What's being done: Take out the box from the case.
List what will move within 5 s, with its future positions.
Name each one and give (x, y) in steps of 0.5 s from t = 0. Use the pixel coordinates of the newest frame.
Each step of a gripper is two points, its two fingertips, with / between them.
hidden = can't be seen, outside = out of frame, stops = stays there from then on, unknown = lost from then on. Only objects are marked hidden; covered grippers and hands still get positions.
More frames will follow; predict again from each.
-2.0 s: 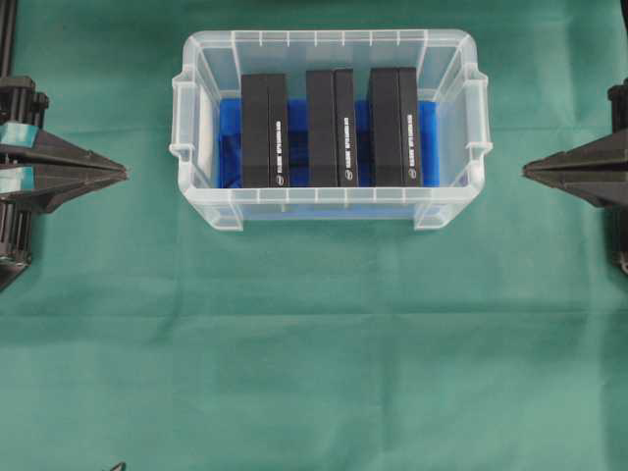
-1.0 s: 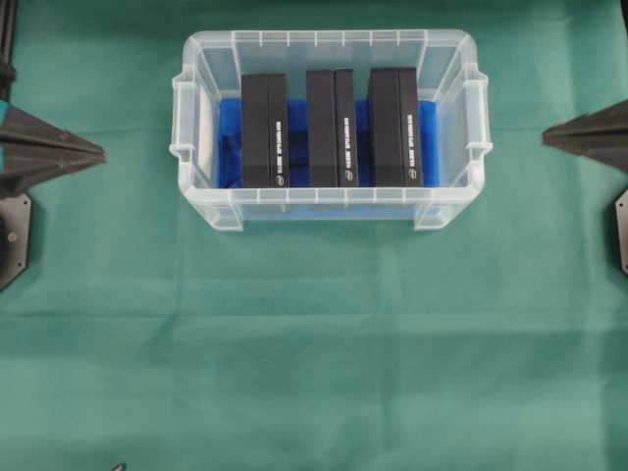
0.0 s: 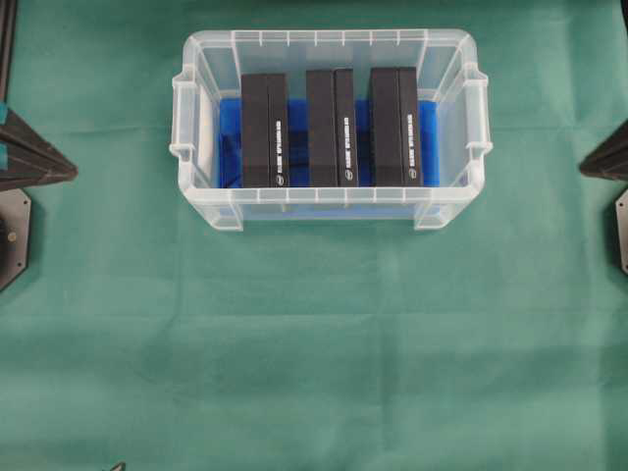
robot's left gripper: (70, 167)/(70, 168) (47, 175)/(47, 176) (43, 175)/(44, 175) (27, 173)/(28, 173) (29, 108)/(34, 108) (23, 80)/(29, 80) outside/(58, 87) outside/(60, 88) stops
robot's right gripper: (588, 172)/(588, 168) outside outside outside (621, 112)/(625, 112) (603, 71)/(607, 71) (599, 71)/(606, 71) (566, 68)/outside (566, 66)/outside (544, 70)/(622, 72) (483, 69)/(560, 77)

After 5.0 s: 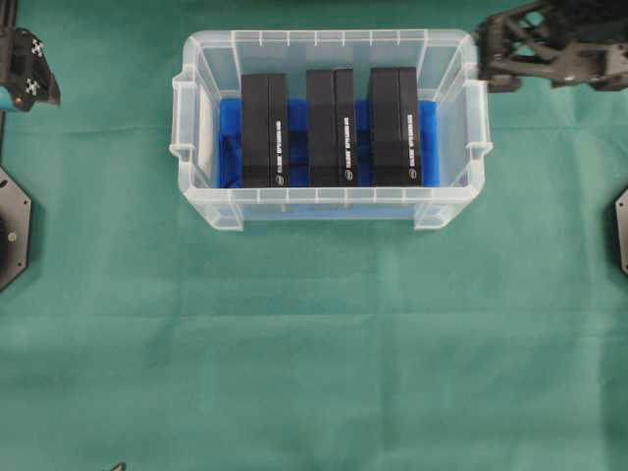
robot's right gripper: (483, 69)/(559, 77) (396, 61)/(472, 68) (310, 85)/(385, 88) (288, 91)/(362, 91) (294, 93)/(368, 92) (293, 95)/(366, 94) (292, 95)/(366, 94) (292, 99)/(365, 97) (298, 109)/(367, 107) (297, 114)/(364, 112) (298, 125)/(363, 124)

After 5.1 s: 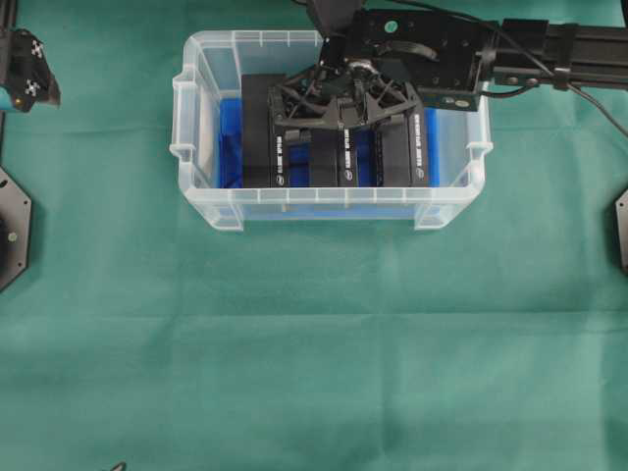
black box with white lettering: (332, 130) (335, 130) (337, 129) (338, 119) (339, 105) (341, 94) (344, 82) (344, 80) (344, 80) (348, 86) (352, 122)
robot's right gripper: (298, 127)/(363, 126) (306, 133)/(354, 133) (306, 134)/(354, 133) (304, 116)/(357, 115) (302, 86)/(359, 86) (306, 62)/(367, 63) (306, 57)/(368, 58) (308, 58)/(371, 58) (309, 57)/(371, 58) (309, 59)/(371, 60) (315, 105)/(379, 104)

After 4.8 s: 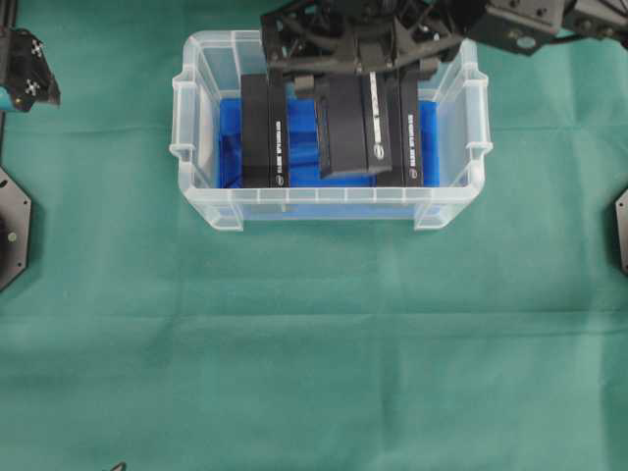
black box with white lettering: (353, 95) (350, 160) (357, 266) (368, 347) (366, 344) (352, 347) (343, 354) (345, 352) (347, 351) (345, 346) (343, 341)
robot's right gripper: (314, 82)/(377, 80) (311, 147)/(377, 146) (315, 249)/(383, 248) (331, 325)/(400, 324) (330, 322)/(399, 322) (318, 327)/(383, 327) (316, 341)/(372, 341) (316, 342)/(367, 342) (325, 340)/(376, 337) (312, 341)/(378, 336) (311, 341)/(375, 337)

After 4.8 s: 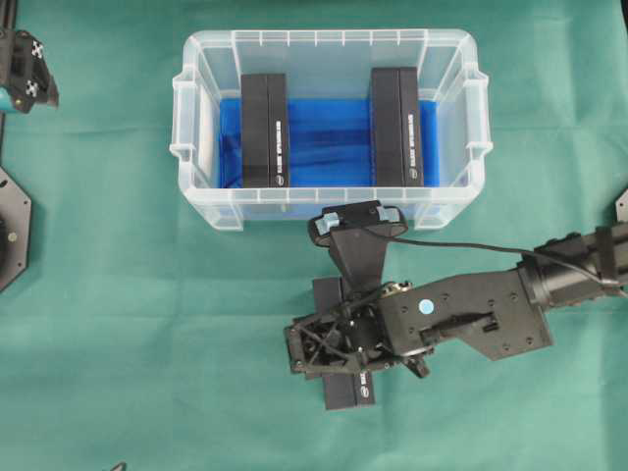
robot's left gripper: outside/(55, 89) outside/(56, 88) outside/(56, 88) outside/(56, 88) outside/(56, 88) outside/(56, 88) outside/(56, 88) outside/(56, 88) outside/(56, 88) outside/(57, 88) (26, 84)/(97, 90)
robot's right gripper: (313, 340)/(377, 337) (310, 329)/(379, 324) (302, 301)/(382, 293) (312, 300)/(393, 289) (414, 277)/(499, 265) (530, 253)/(614, 248) (537, 230)/(618, 225) (528, 139)/(607, 130) (523, 91)/(597, 89) stops

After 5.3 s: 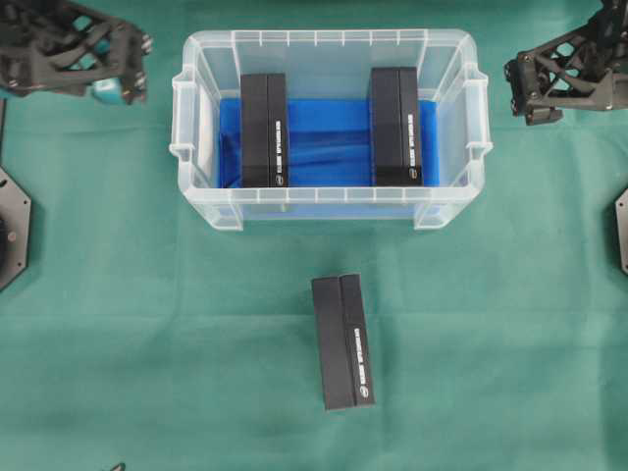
robot's left gripper: (72, 79)/(146, 84) (131, 82)/(206, 89) (209, 72)/(285, 80) (227, 76)/(303, 85) (219, 78)/(296, 87) (220, 78)/(297, 87) (214, 86)/(290, 94) (221, 104)/(293, 109) (225, 117)/(292, 121) (226, 124)/(290, 127) (222, 128)/(285, 131)
robot's right gripper: (523, 95)/(597, 92) (525, 96)/(598, 92) (525, 96)/(598, 92) (525, 96)/(598, 92) (525, 97)/(598, 92) (524, 96)/(598, 91) (525, 96)/(598, 91) (523, 99)/(595, 92) (521, 100)/(592, 93) (520, 100)/(591, 93) (514, 99)/(584, 92)

